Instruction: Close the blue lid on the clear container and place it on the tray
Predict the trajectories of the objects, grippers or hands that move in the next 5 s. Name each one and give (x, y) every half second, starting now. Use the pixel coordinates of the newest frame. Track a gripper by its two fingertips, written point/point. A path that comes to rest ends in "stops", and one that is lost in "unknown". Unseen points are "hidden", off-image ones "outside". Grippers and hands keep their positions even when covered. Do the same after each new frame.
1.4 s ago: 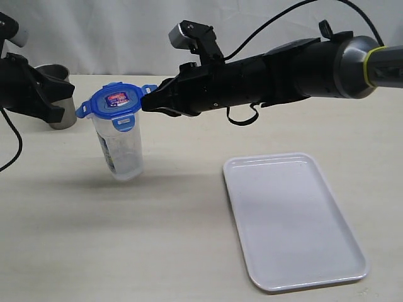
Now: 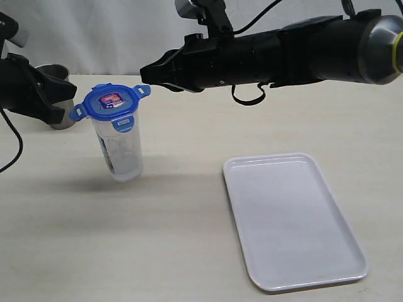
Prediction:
clear plastic container: (119, 140) (119, 140) (119, 140) (119, 140) (119, 140) (119, 140) (120, 139) (125, 138) (132, 138) (139, 139) (143, 151)
blue snap-lock lid: (111, 103) (111, 103) (111, 103) (111, 103) (111, 103) (111, 103) (112, 101) (118, 100) (126, 100) (135, 101) (142, 116)
robot's left gripper: (74, 91)/(75, 92) (76, 91)/(78, 92) (66, 87)/(67, 88) (52, 115)/(72, 153) (66, 141)/(88, 174) (85, 134)/(110, 161) (101, 139)/(123, 165) (113, 129)/(134, 156) (119, 116)/(141, 143) (135, 122)/(151, 148) (153, 137)/(155, 170)
robot's right gripper: (140, 77)/(142, 76) (107, 84)/(109, 83) (107, 103)/(109, 103) (123, 61)/(125, 61) (141, 54)/(143, 53) (142, 54)/(144, 53) (142, 53)/(144, 53) (143, 55)/(145, 54) (143, 56)/(145, 56) (160, 66)/(162, 64) (149, 111)/(154, 84)

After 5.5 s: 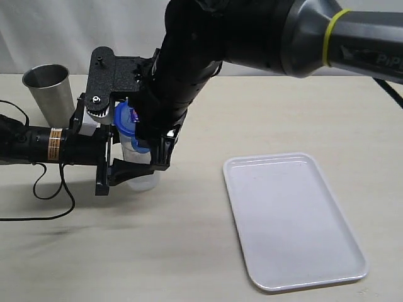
clear plastic container: (142, 152) (140, 151) (138, 148) (138, 146) (139, 145) (140, 144) (140, 143) (139, 144) (133, 143) (133, 143) (138, 144)
blue snap-lock lid: (141, 118) (137, 116) (133, 112) (134, 110) (135, 109) (135, 109) (136, 108) (133, 110) (123, 110) (123, 110) (134, 111)
robot's left gripper: (153, 137)/(155, 171) (150, 136)/(153, 168) (148, 133)/(153, 164) (146, 130)/(152, 161) (148, 130)/(153, 161) (149, 130)/(153, 162) (148, 129)/(153, 161) (148, 129)/(153, 161) (145, 129)/(151, 159) (143, 128)/(149, 159) (148, 130)/(153, 160)
robot's right gripper: (142, 148)/(143, 120) (140, 153)/(139, 126) (140, 150)/(136, 125) (138, 148)/(134, 124) (131, 144)/(136, 115) (125, 115)/(144, 102) (151, 102)/(172, 94) (145, 112)/(165, 105) (132, 116)/(152, 113) (126, 124)/(142, 126) (145, 118)/(159, 122)

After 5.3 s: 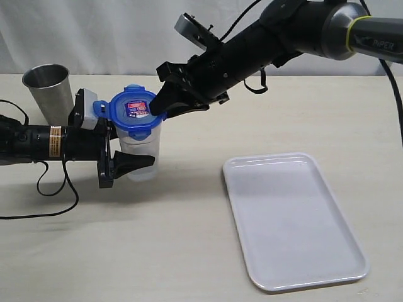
clear plastic container: (139, 144) (145, 135) (148, 143) (147, 142) (146, 142) (145, 141) (145, 140) (144, 140) (142, 139) (140, 139) (140, 143)
blue snap-lock lid: (136, 111) (164, 116) (178, 129) (174, 128) (174, 128) (171, 124) (172, 125) (172, 126) (169, 125) (164, 127) (154, 142)
robot's left gripper: (148, 130)/(154, 160) (149, 132)/(154, 164) (149, 137)/(152, 170) (150, 131)/(153, 167) (150, 131)/(153, 166) (149, 129)/(153, 164) (150, 129)/(154, 164) (148, 130)/(152, 164) (146, 129)/(150, 163) (150, 126)/(152, 163) (152, 120)/(152, 160)
robot's right gripper: (150, 121)/(164, 124) (171, 131)/(184, 130) (187, 131)/(200, 127) (164, 100)/(182, 95) (138, 116)/(158, 108) (133, 123)/(153, 113) (143, 111)/(164, 101) (141, 127)/(161, 117) (134, 132)/(152, 120) (116, 135)/(127, 116) (149, 123)/(147, 93)

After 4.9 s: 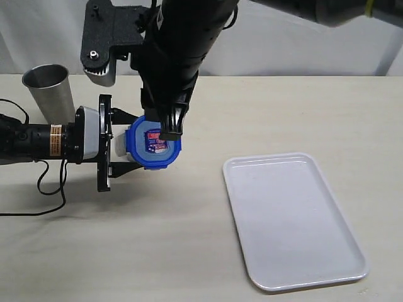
clear plastic container: (140, 143) (139, 142) (137, 146) (135, 150) (133, 155) (134, 149) (136, 130) (148, 126) (195, 111) (225, 108) (236, 124)
blue snap-lock lid: (154, 142) (153, 141) (150, 150) (146, 160) (143, 169) (141, 157) (130, 107) (155, 103) (219, 124) (259, 144) (275, 155)
robot's left gripper: (152, 122)/(152, 163) (152, 118)/(152, 159) (152, 126)/(149, 166) (151, 130)/(147, 172) (151, 131)/(146, 174) (150, 129)/(147, 173) (146, 111)/(155, 144) (156, 110)/(163, 146) (229, 112)/(217, 154) (242, 100)/(210, 128) (248, 106)/(217, 135)
robot's right gripper: (147, 120)/(147, 89) (152, 130)/(151, 102) (150, 150)/(148, 123) (152, 159)/(150, 144) (150, 165)/(149, 152) (151, 156)/(151, 143) (133, 97)/(141, 71) (198, 13)/(200, 10) (330, 27)/(333, 26) (359, 46)/(362, 44) (359, 46)/(362, 44)

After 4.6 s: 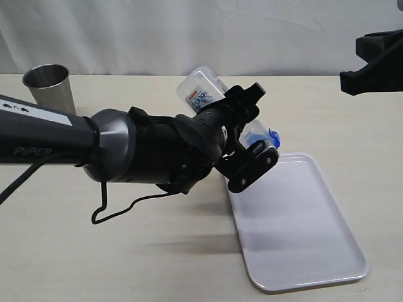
clear plastic container: (225, 111) (238, 127) (262, 139) (287, 146) (288, 155) (292, 165) (295, 174) (286, 174) (277, 174) (277, 177) (277, 177)
blue snap-lock lid: (260, 147) (279, 157) (302, 146) (311, 119) (303, 118) (308, 128) (313, 138) (298, 138) (287, 138) (287, 142) (287, 142)
robot's left gripper: (244, 103)/(212, 131) (248, 106)/(217, 135) (277, 145)/(271, 191) (299, 129)/(306, 175) (292, 136)/(306, 171) (302, 154)/(315, 189) (300, 159)/(313, 193) (298, 162)/(311, 196) (282, 167)/(288, 202) (275, 164)/(283, 210) (229, 154)/(230, 191)
robot's right gripper: (359, 46)/(362, 44) (359, 46)/(362, 44) (358, 46)/(362, 45) (376, 45)/(379, 44) (395, 43)/(399, 42) (394, 49)/(398, 48) stops

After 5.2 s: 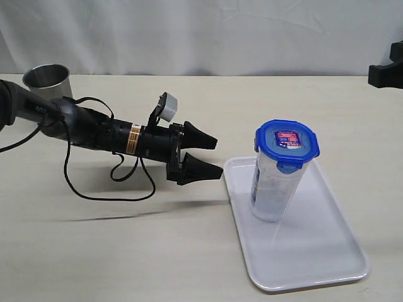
robot's left gripper: (218, 145)/(223, 175) (206, 119)/(207, 120) (172, 36)/(173, 37) (95, 9)/(97, 11) outside outside outside outside outside outside outside
robot's right gripper: (394, 50)/(397, 49) (393, 53)/(396, 53) outside outside outside stops

